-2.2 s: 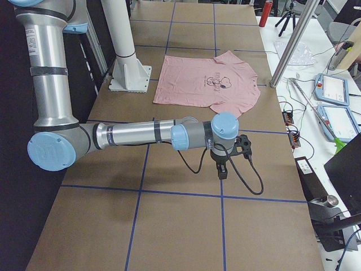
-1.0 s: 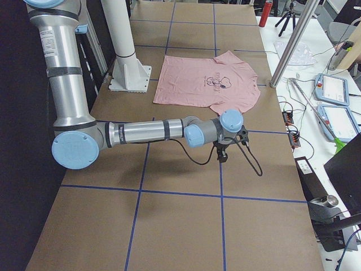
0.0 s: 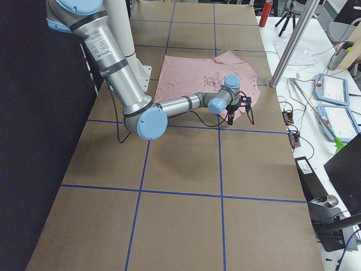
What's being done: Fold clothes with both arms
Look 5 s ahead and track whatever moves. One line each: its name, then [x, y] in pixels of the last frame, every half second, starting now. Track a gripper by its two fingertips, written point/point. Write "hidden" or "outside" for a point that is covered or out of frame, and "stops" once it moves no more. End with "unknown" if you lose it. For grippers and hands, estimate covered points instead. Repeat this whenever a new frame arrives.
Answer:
robot's left gripper: outside/[207, 1] outside/[207, 1] outside/[207, 1] outside/[207, 0] outside/[207, 0] outside/[207, 0] [212, 6]/[210, 7] [222, 32]/[222, 36] [227, 46]/[227, 51] [228, 51]/[228, 55] [229, 53]/[229, 54]
robot's right gripper: [232, 113]/[231, 124] [231, 117]/[230, 126] [231, 120]/[230, 124] [233, 115]/[233, 116] [232, 105]/[232, 105] [233, 95]/[233, 95] [234, 79]/[232, 86] [225, 75]/[223, 87] [219, 76]/[218, 88] stops

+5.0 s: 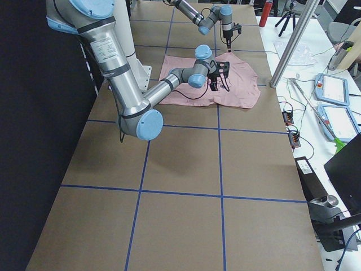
robot's left gripper: [229, 53]/[229, 54] [227, 56]/[227, 56] [230, 65]/[230, 66] [234, 66]/[234, 66] [233, 62]/[235, 64] [218, 52]/[219, 53] stops
robot's right gripper: [219, 78]/[217, 90] [219, 78]/[217, 90] [219, 79]/[217, 91] [218, 79]/[217, 91] [217, 78]/[214, 90] [190, 84]/[185, 94] [165, 91]/[159, 99] [158, 96]/[152, 104] [157, 99]/[152, 105] [155, 102]/[154, 104] [154, 100]/[154, 100]

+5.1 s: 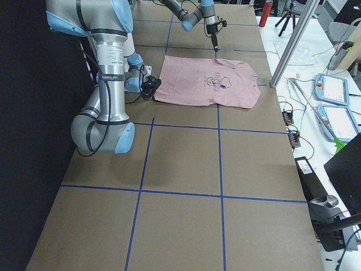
pink t-shirt: [206, 82] [206, 82] [206, 82] [206, 82] [206, 82] [205, 82] [203, 81] [201, 80] [209, 81] [215, 82] [217, 81]
robot's left gripper: [215, 51]/[216, 53] [193, 47]/[195, 49] [171, 53]/[173, 55] [164, 56]/[166, 59] [164, 56]/[166, 59] [165, 57]/[165, 57] [160, 53]/[160, 54] [155, 45]/[155, 46] [183, 47]/[183, 47] [207, 42]/[207, 43] [214, 44]/[214, 44]
robot's right gripper: [154, 99]/[154, 99] [155, 96]/[155, 96] [152, 97]/[152, 97] [152, 96]/[152, 97] [154, 96]/[154, 96] [155, 96]/[155, 96] [154, 96]/[154, 96] [152, 92]/[152, 92] [185, 89]/[185, 89] [217, 89]/[217, 89] [234, 90]/[234, 90]

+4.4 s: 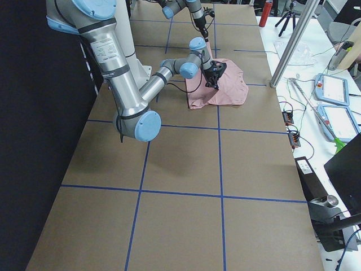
robot's left gripper: [204, 44]/[204, 44] [213, 43]/[213, 43] [224, 52]/[224, 52] [227, 55]/[228, 55] [228, 55]/[228, 55] [228, 54]/[228, 55] [226, 53]/[227, 53] stops
robot's right gripper: [213, 89]/[213, 89] [232, 89]/[231, 89] [240, 97]/[240, 97] [243, 100]/[243, 101] [244, 100]/[244, 100] [243, 98]/[242, 100] [240, 92]/[236, 102] [215, 97]/[208, 108] [206, 102]/[199, 111] [202, 105]/[199, 109] [199, 106]/[199, 106]

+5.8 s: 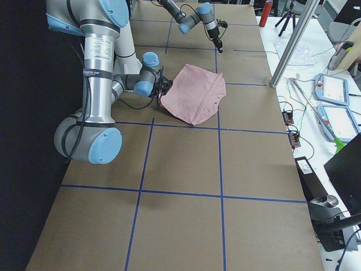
pink t-shirt: [195, 94] [183, 97] [172, 99] [171, 99] [170, 99] [170, 99] [170, 99] [170, 99] [172, 97] [185, 91] [202, 84]
robot's left gripper: [220, 53]/[221, 54] [213, 53]/[214, 54] [206, 52]/[207, 53] [190, 59]/[193, 61] [180, 66]/[183, 69] [176, 67]/[178, 71] [175, 68]/[177, 71] [176, 70]/[176, 70] [183, 65]/[183, 65] [207, 61]/[207, 61] [237, 62]/[237, 63]
robot's right gripper: [158, 97]/[158, 98] [135, 102]/[135, 103] [133, 99]/[132, 99] [173, 87]/[166, 95] [188, 84]/[181, 97] [190, 84]/[183, 96] [190, 84]/[183, 96] [190, 84]/[183, 97] [190, 84]/[183, 96] stops

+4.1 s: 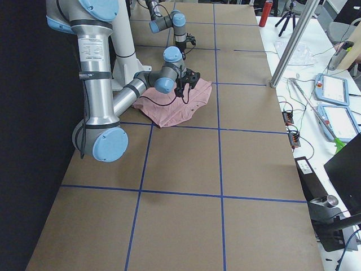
pink t-shirt: [173, 96] [190, 89] [206, 82] [210, 81] stops
robot's left gripper: [187, 63]/[187, 63] [216, 62]/[216, 62] [240, 61]/[240, 61] [236, 55]/[238, 57] [234, 54]/[236, 56] [233, 55]/[235, 57] [232, 56]/[234, 58] [232, 56]/[233, 58] [211, 60]/[213, 61] [181, 59]/[184, 61] [173, 61]/[176, 64]
robot's right gripper: [190, 84]/[183, 96] [191, 84]/[184, 96] [192, 82]/[186, 94] [184, 78]/[178, 88] [181, 80]/[175, 87] [181, 85]/[176, 91] [180, 88]/[177, 92] [180, 88]/[179, 88] [180, 85]/[179, 86] stops

